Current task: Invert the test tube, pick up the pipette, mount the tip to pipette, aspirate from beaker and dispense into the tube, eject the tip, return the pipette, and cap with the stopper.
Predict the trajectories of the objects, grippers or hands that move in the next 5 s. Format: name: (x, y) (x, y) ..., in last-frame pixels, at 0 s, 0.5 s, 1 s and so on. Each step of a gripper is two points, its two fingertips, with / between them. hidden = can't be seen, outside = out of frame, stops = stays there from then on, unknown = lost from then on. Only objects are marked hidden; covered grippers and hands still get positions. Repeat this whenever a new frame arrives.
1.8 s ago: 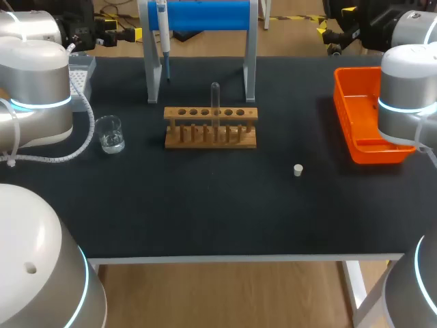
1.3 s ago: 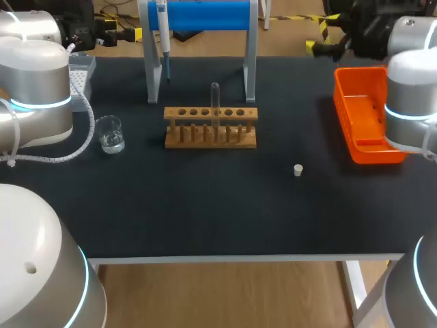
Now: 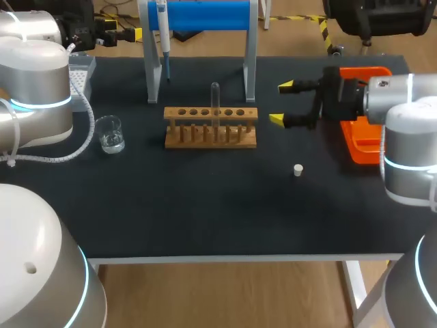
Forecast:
robot's left gripper: (118, 24)/(140, 31) (138, 40)/(159, 51) (163, 62)/(182, 82) (161, 79)/(180, 97) stops
robot's right gripper: (268, 116)/(276, 91) (268, 116)/(276, 91) (268, 116)/(276, 91) (268, 116)/(276, 91) (268, 116)/(276, 91) (262, 108)/(268, 82) (245, 106)/(248, 80) (232, 101)/(233, 77) (225, 102)/(223, 79) (219, 107)/(215, 84) (211, 111)/(208, 87)

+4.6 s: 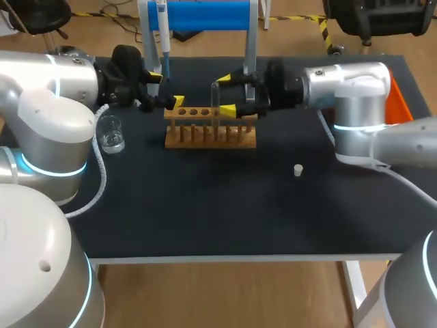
clear glass test tube: (216, 111) (216, 111) (216, 111) (216, 111) (216, 111) (216, 110) (216, 106) (216, 101) (216, 98) (217, 94) (224, 91)
robot's right gripper: (217, 109)/(214, 85) (210, 110)/(207, 87) (208, 106)/(207, 88) (207, 108)/(205, 87) (205, 100)/(205, 95) (206, 98)/(205, 93) (205, 93)/(205, 88) (205, 88)/(205, 83) (206, 83)/(206, 78) (207, 81)/(206, 76) (212, 75)/(211, 70)

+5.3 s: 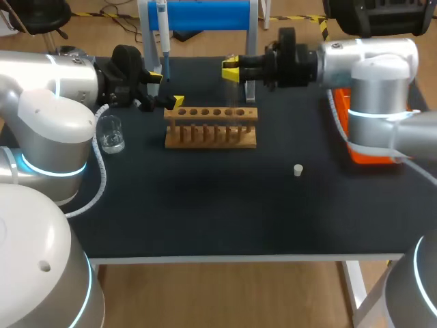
clear glass test tube: (232, 89) (239, 92) (236, 94) (231, 92) (231, 95) (234, 92) (237, 91) (238, 94) (244, 94) stops
robot's left gripper: (163, 79)/(182, 98) (163, 79)/(182, 98) (163, 79)/(182, 98) (163, 79)/(182, 98) (163, 79)/(182, 98) (163, 79)/(182, 98) (163, 79)/(182, 98) (163, 79)/(182, 98) (163, 79)/(182, 98) (163, 79)/(182, 98) (168, 72)/(186, 98)
robot's right gripper: (221, 72)/(220, 67) (226, 73)/(226, 67) (221, 70)/(222, 67) (217, 63)/(218, 64) (217, 66)/(218, 71) (221, 62)/(221, 70) (221, 68)/(220, 75) (223, 67)/(223, 74) (230, 64)/(230, 70) stops

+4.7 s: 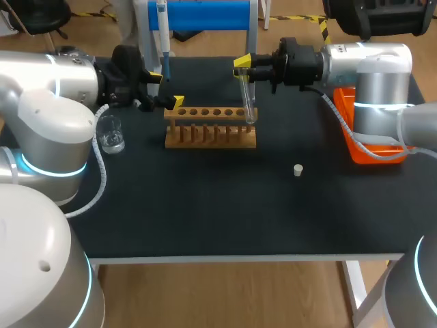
robot's left gripper: (163, 79)/(182, 97) (170, 71)/(187, 101) (173, 67)/(182, 104) (191, 81)/(196, 118) (207, 89)/(209, 122) (233, 93)/(227, 122) (245, 93)/(241, 120) (256, 90)/(252, 120) (260, 88)/(256, 119) (258, 101)/(256, 113) (259, 101)/(257, 113)

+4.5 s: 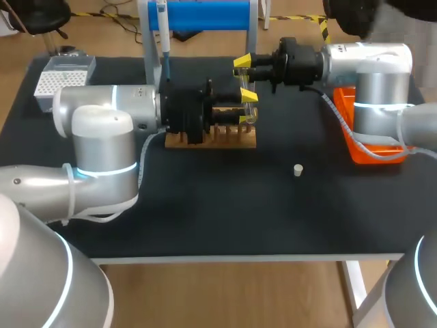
robot's right gripper: (232, 65)/(231, 71) (232, 65)/(231, 71) (232, 64)/(231, 71) (232, 61)/(231, 74) (237, 51)/(234, 77) (255, 58)/(253, 69) (258, 75)/(258, 68) (259, 89)/(261, 71) (254, 108)/(262, 87) (249, 121)/(258, 100) (246, 122)/(255, 102)

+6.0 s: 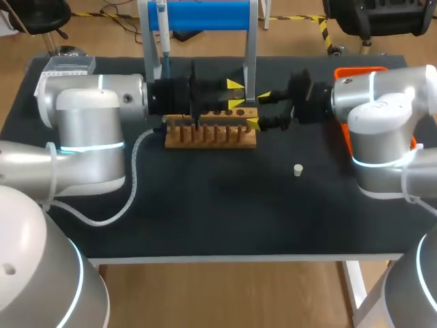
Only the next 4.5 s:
clear glass test tube: (236, 92) (222, 86) (214, 82) (214, 80) (213, 79) (213, 78) (213, 78) (214, 78) stops
robot's left gripper: (244, 89)/(244, 98) (243, 88)/(243, 96) (217, 57)/(218, 64) (220, 53)/(221, 59) (221, 52)/(222, 58) (221, 52)/(222, 59) (221, 52)/(222, 59) (223, 53)/(224, 59) (222, 48)/(223, 52) (223, 48)/(224, 52)
robot's right gripper: (246, 122)/(255, 102) (246, 122)/(255, 102) (246, 122)/(255, 102) (246, 122)/(255, 102) (246, 129)/(256, 108) (242, 135)/(253, 114) stops

